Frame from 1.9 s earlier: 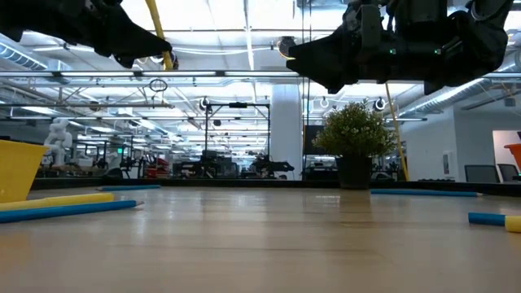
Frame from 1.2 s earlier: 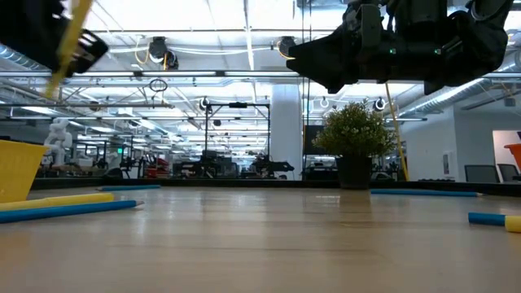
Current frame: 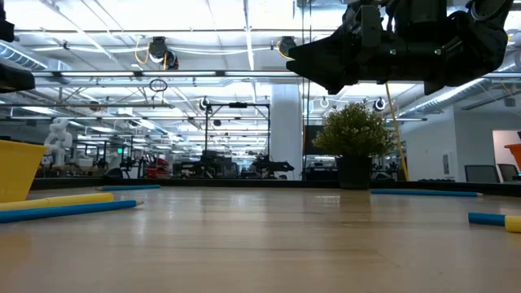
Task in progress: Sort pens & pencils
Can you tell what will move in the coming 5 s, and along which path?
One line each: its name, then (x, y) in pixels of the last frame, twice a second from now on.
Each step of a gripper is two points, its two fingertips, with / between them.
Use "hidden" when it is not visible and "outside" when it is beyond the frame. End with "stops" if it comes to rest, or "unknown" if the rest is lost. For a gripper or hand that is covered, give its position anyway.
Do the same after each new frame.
robot's left gripper: outside outside (152, 36)/(139, 33) (177, 42)/(171, 34) (180, 49)/(175, 40) (179, 50)/(174, 42) (178, 54)/(173, 46) (178, 83)/(177, 73) (159, 151)/(162, 146) (92, 162)/(89, 152) (107, 166)/(109, 158)
robot's right gripper: (291, 55)/(289, 66) (290, 55)/(289, 66) (291, 58)/(290, 70) (291, 60)/(290, 69) (290, 58)/(289, 65) (291, 84)/(295, 91) (337, 136)/(343, 140) (317, 93)/(319, 101) stops

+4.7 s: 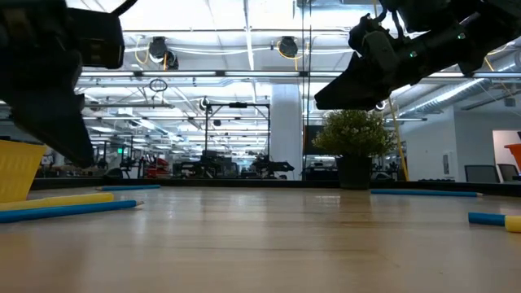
yellow pen: (55, 202) (55, 202) (55, 202) (55, 202) (56, 198) (61, 193) (88, 150) (169, 43) (209, 55) (207, 56) (195, 40)
yellow plastic basket: (18, 170) (18, 170) (18, 170) (18, 170) (18, 170) (15, 167) (4, 153) stops
robot's left gripper: (92, 160)/(90, 151) (105, 170)/(107, 163) (97, 167)/(96, 171) (87, 181)/(86, 187) (87, 197)/(86, 205) (88, 201)/(87, 203) (140, 138)/(140, 138) (201, 4)/(202, 2) (223, 35)/(223, 32) (218, 34)/(218, 32) (212, 21)/(212, 17)
robot's right gripper: (318, 96)/(320, 103) (318, 96)/(320, 103) (317, 95)/(320, 102) (317, 95)/(320, 102) (317, 95)/(320, 102) (317, 95)/(320, 102) (317, 95)/(320, 102) (317, 94)/(319, 101) (307, 55)/(304, 65) (295, 37)/(292, 47) (295, 36)/(292, 46)

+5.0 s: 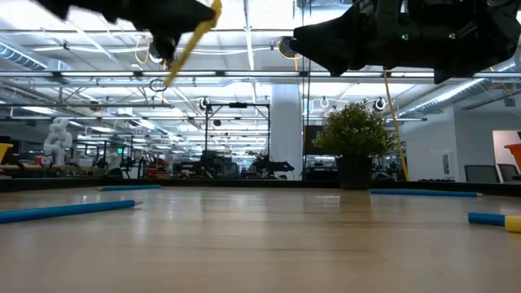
yellow pen: (195, 40) (58, 70) hidden hidden hidden hidden hidden hidden hidden hidden hidden
yellow plastic basket: (4, 153) (4, 153) (4, 153) (4, 153) (4, 153) (4, 153) (5, 156) (7, 162) stops
robot's left gripper: (212, 21)/(212, 17) (89, 68)/(88, 66) outside outside outside outside outside outside outside outside outside
robot's right gripper: (295, 36)/(292, 46) (295, 39)/(292, 49) (295, 40)/(292, 50) (295, 40)/(292, 50) (295, 41)/(292, 51) stops

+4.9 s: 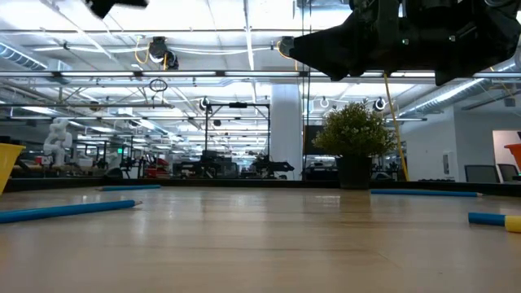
robot's left gripper: (147, 5)/(147, 4) (184, 18)/(184, 16) (186, 27)/(182, 20) (185, 56)/(181, 48) (170, 57)/(163, 47) (153, 42)/(144, 30) (154, 45)/(146, 34) (155, 47)/(148, 36) (156, 48)/(149, 38) stops
robot's right gripper: (295, 45)/(292, 54) (295, 43)/(292, 53) (295, 41)/(292, 51) (295, 41)/(292, 51) (295, 42)/(292, 53) (295, 42)/(292, 53) (298, 50)/(297, 60) (333, 4)/(325, 24) outside/(441, 46) outside outside

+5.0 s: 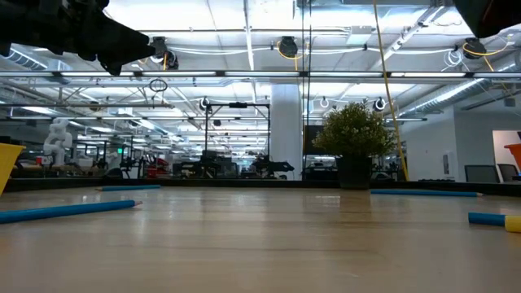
yellow marker with black print: (514, 224) (514, 224) (514, 224) (514, 224) (514, 224) hidden (510, 234) (470, 224) (427, 212) (379, 205) (353, 201)
robot's right gripper: outside outside outside outside outside outside outside outside (418, 191)/(417, 191) (341, 184)/(341, 184) (353, 189)/(353, 189)

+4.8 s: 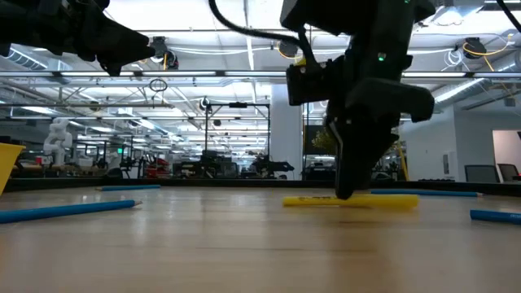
yellow marker with black print: (351, 201) (356, 202) (360, 202) (363, 202) (363, 202) (346, 184) (302, 138) (257, 92) (230, 65) stops
robot's left gripper: (155, 52)/(148, 41) (155, 52)/(148, 42) (155, 52)/(148, 41) (155, 52)/(148, 42) (155, 53)/(148, 42) (155, 53)/(148, 42) (155, 53)/(148, 42) (159, 42)/(152, 30) (191, 68)/(189, 59) (200, 63)/(198, 53) (226, 57)/(223, 46)
robot's right gripper: (348, 189)/(348, 188) (356, 190)/(355, 190) (384, 195)/(375, 191) (379, 200)/(372, 197) (410, 228)/(408, 228) (397, 214)/(396, 213) (335, 166)/(334, 166) (243, 107)/(244, 107) (235, 68)/(235, 69) (234, 67)/(235, 68) (233, 61)/(233, 62)

